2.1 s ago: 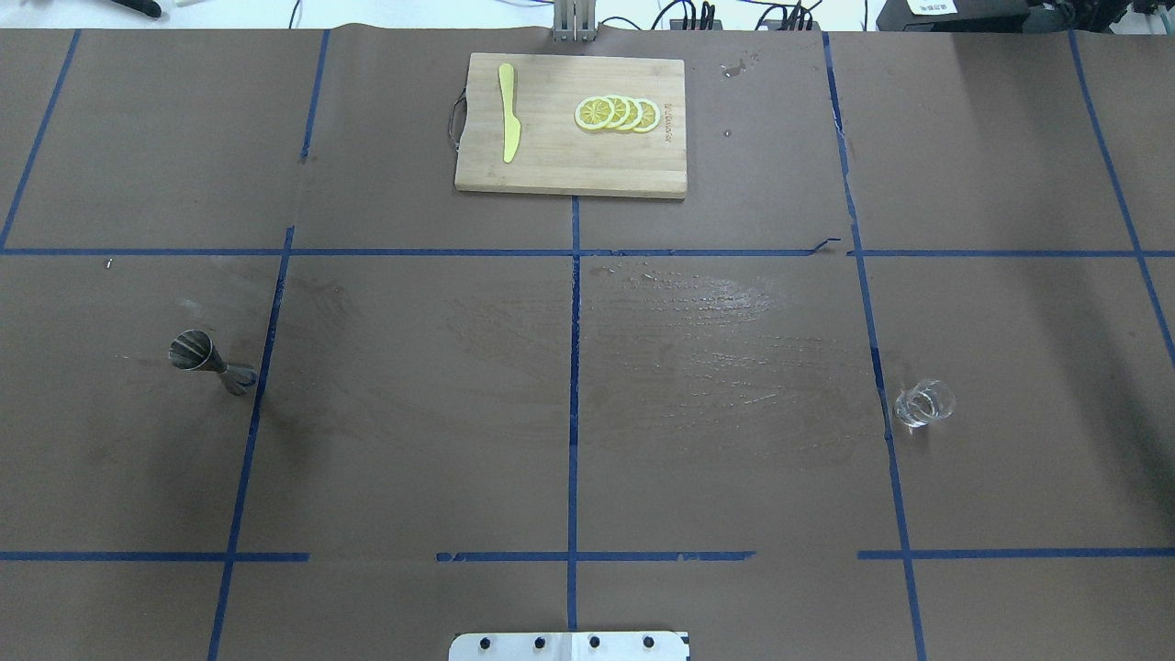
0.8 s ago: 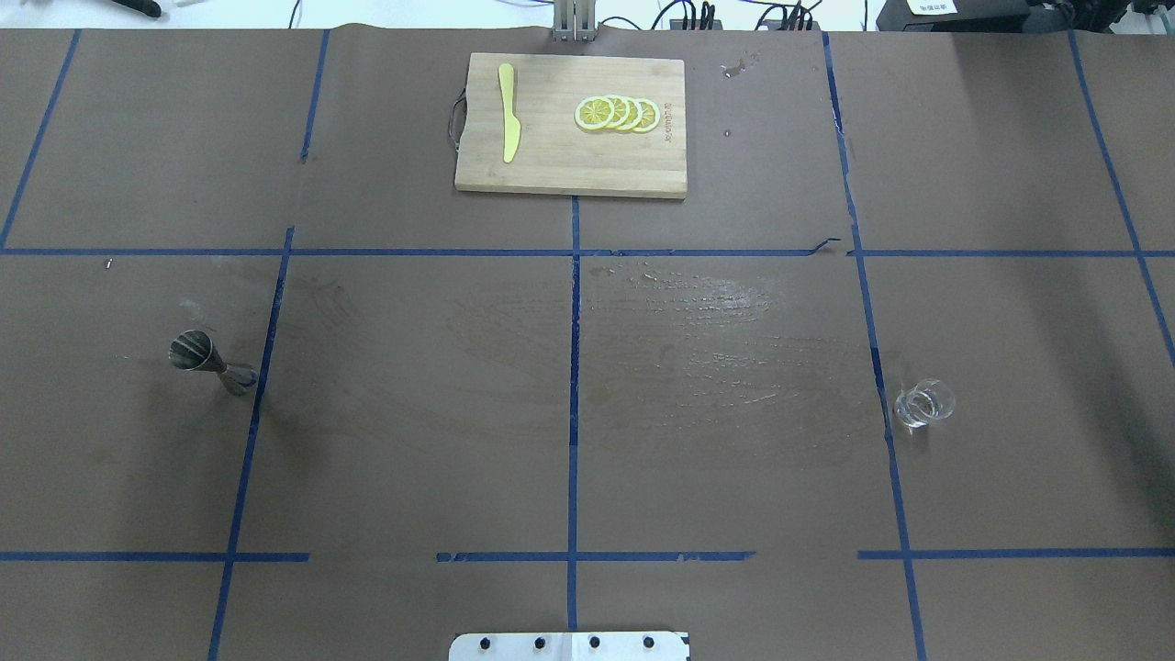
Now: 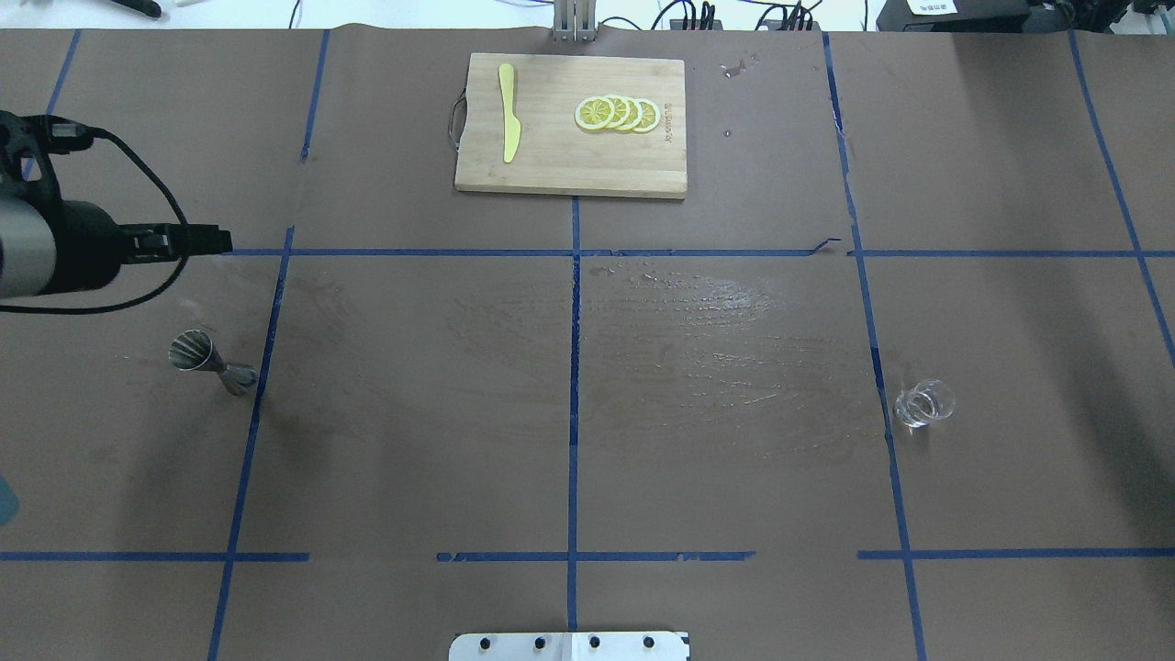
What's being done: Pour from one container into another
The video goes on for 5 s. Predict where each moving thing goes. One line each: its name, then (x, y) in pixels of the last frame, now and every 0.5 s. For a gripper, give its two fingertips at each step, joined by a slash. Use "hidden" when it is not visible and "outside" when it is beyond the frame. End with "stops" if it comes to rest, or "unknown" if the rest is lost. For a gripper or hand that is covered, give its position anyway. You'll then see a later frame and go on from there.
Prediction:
robot's left gripper: (149, 245)/(222, 242) (177, 301)/(250, 281) (152, 345)/(224, 324) (133, 367)/(204, 347) (139, 385)/(213, 372) (169, 394)/(241, 384) (178, 398)/(247, 389) (168, 388)/(236, 380) (169, 375)/(235, 366) (191, 367)/(231, 361) (213, 358)/(233, 356)

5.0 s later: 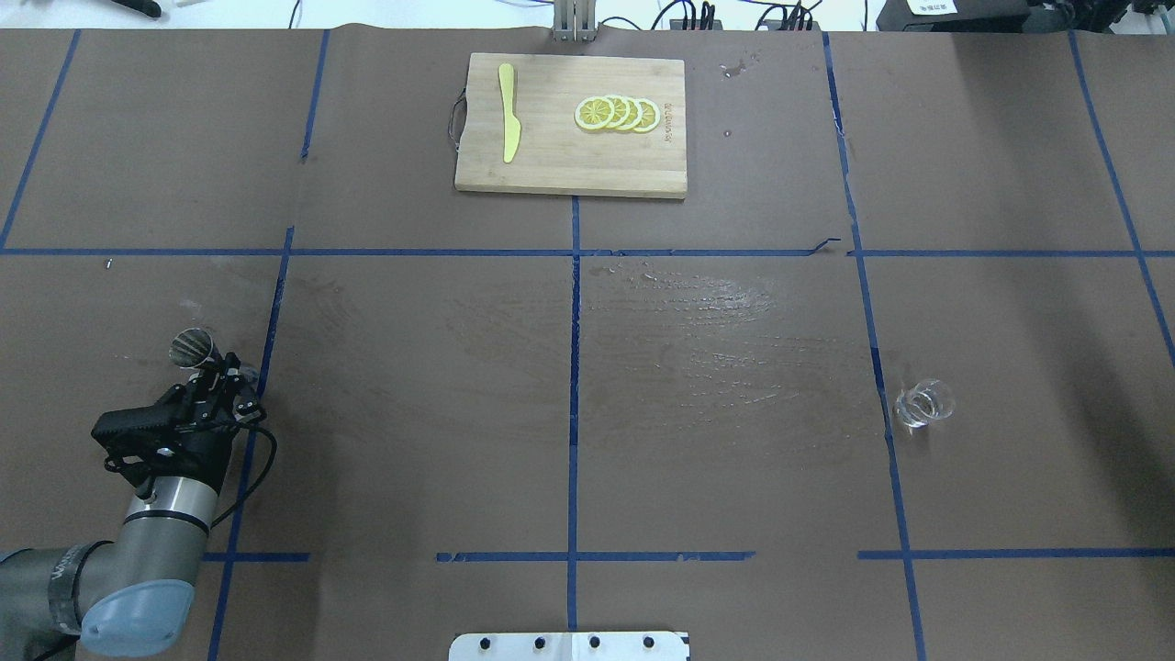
steel double-cone jigger: (213, 362) (222, 346) (230, 332) (237, 318) (308, 304) (387, 303) (446, 311) (473, 317) (496, 322) (506, 323) (512, 323)
robot's left gripper: (211, 359)/(233, 356) (229, 344)/(245, 342) (230, 332)/(246, 331) (245, 317)/(262, 316) (323, 299)/(340, 300) (396, 292)/(414, 296) (450, 314)/(467, 319) (482, 321)/(499, 327) (490, 319)/(507, 325) (501, 318)/(517, 325) (506, 317)/(522, 323)
robot's right gripper: outside outside outside outside (1168, 217)/outside (1124, 223)/outside (1024, 249)/(1088, 231) (955, 285)/(1017, 264) (915, 328)/(979, 317) (922, 341)/(994, 337) (905, 367)/(979, 365)

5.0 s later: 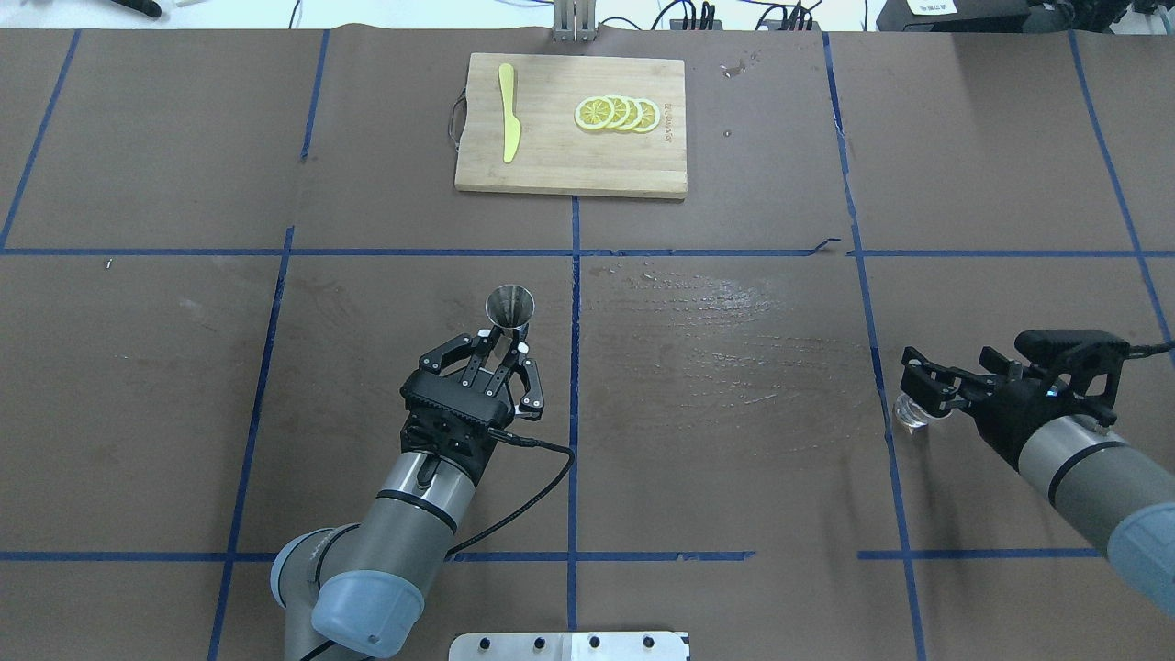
robot's right gripper: (905, 365)/(979, 364) (909, 410)/(983, 403) (914, 416)/(987, 410) (895, 421)/(965, 415) (892, 425)/(961, 418) (895, 414)/(962, 410) (896, 408)/(963, 405) (896, 407)/(959, 404) (895, 407)/(958, 404) (895, 404)/(958, 401) (879, 396)/(933, 392)

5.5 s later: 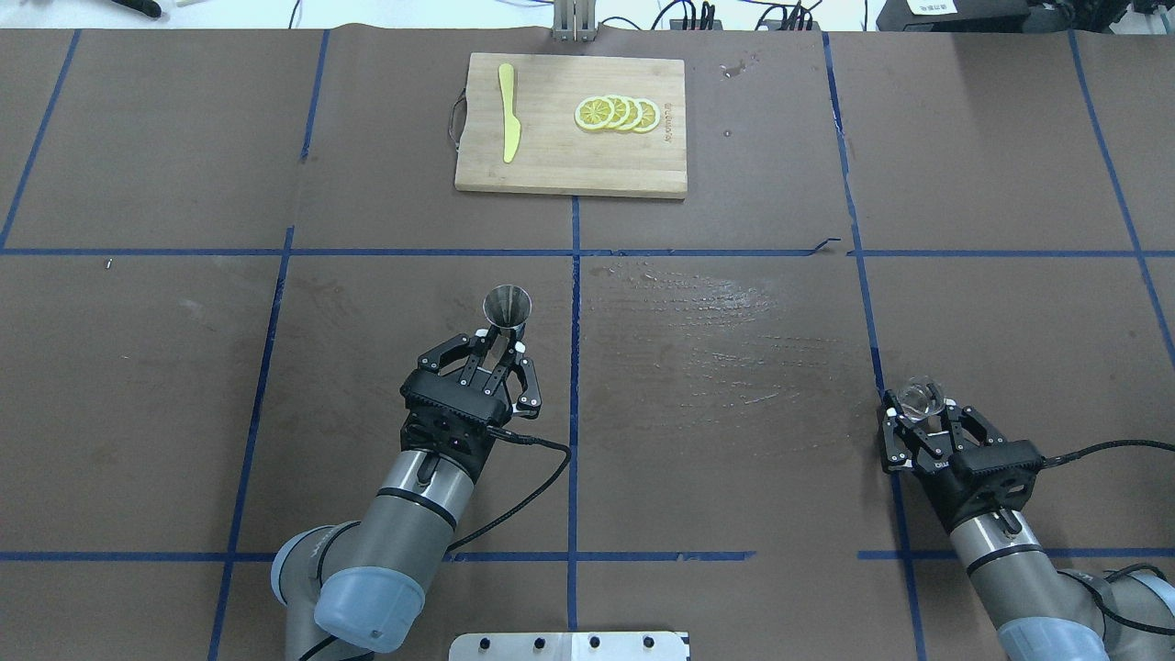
steel double-cone jigger: (510, 323) (511, 324) (518, 328) (535, 337) (550, 342) (566, 343) (575, 343) (580, 342) stops
small clear glass cup: (916, 400) (867, 378) (796, 354) (681, 325) (640, 290) (615, 272) stops
robot's left gripper: (503, 318)/(519, 324) (504, 318)/(520, 325) (509, 323)/(525, 329) (527, 336)/(542, 344) (546, 345)/(561, 354) (561, 347)/(576, 356) (570, 347)/(585, 356) stops
robot's right gripper: (887, 392)/(923, 386) (844, 362)/(881, 355) (762, 347)/(802, 335) (649, 313)/(693, 298) (611, 274)/(657, 256) (597, 271)/(639, 246) (592, 274)/(628, 244) (597, 279)/(628, 246) (605, 279)/(630, 243) (615, 276)/(636, 238) (620, 275)/(638, 236)

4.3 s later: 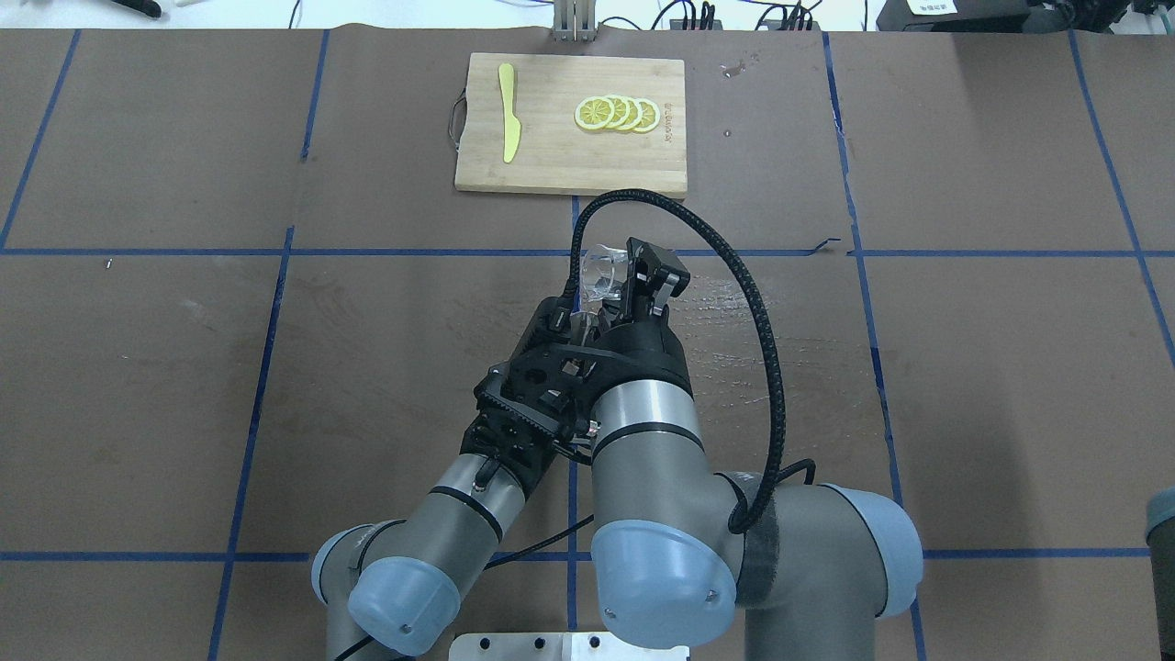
steel double-cone jigger: (584, 342) (585, 342) (586, 342) (586, 342) (586, 341) (581, 335) (567, 317) (530, 296) (402, 289) (249, 303) (122, 321)
small clear glass cup: (604, 275) (607, 274) (610, 273) (610, 272) (609, 272) (614, 270) (636, 266) (672, 262) (743, 277) (800, 296) (835, 308)
robot's left gripper: (575, 346)/(590, 355) (577, 345)/(592, 354) (579, 344)/(594, 353) (579, 344)/(594, 352) (579, 343)/(594, 352) (580, 341)/(595, 350) (571, 324)/(586, 332) (509, 286)/(524, 293) (409, 275)/(425, 283) (253, 302)/(268, 309) (113, 314)/(129, 321)
robot's right gripper: (611, 277)/(634, 240) (618, 275)/(638, 237) (621, 274)/(637, 234) (622, 272)/(636, 231) (618, 271)/(630, 230) (616, 272)/(636, 234) (621, 271)/(659, 242) (668, 267)/(718, 253) (724, 279)/(775, 273) (772, 299)/(820, 295) (801, 307)/(848, 303)

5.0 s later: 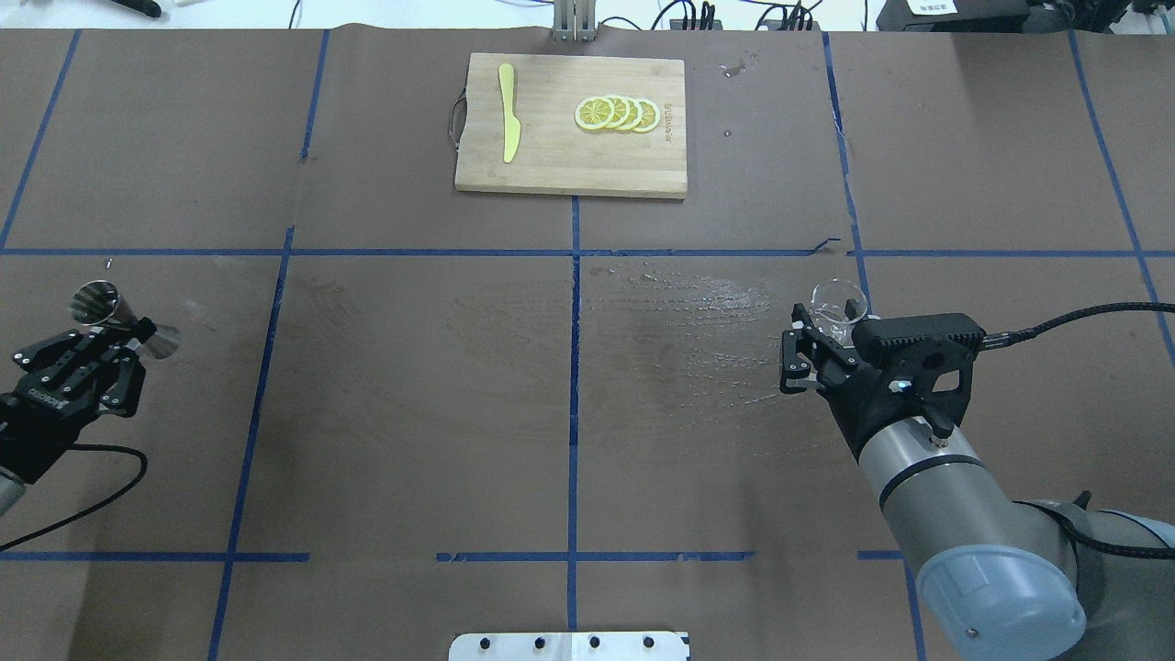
steel double-cone jigger: (123, 321) (80, 327) (62, 336) (88, 348) (96, 350) (111, 354) (125, 357) (130, 360) (136, 368) stops
robot's left gripper: (117, 314)/(133, 321) (49, 315)/(65, 320) (74, 329)/(90, 334) (98, 343)/(113, 348) (115, 346)/(129, 351) (128, 349)/(142, 354) (133, 352)/(147, 358) (139, 357)/(153, 363) (140, 359)/(158, 367) (139, 360)/(166, 372) (126, 364)/(180, 391)
robot's right gripper: (801, 307)/(848, 303) (803, 302)/(850, 298) (801, 305)/(847, 301) (796, 305)/(842, 301) (791, 304)/(837, 300) (790, 304)/(836, 301) (787, 304)/(833, 301) (787, 303)/(833, 300) (785, 303)/(831, 299) stops

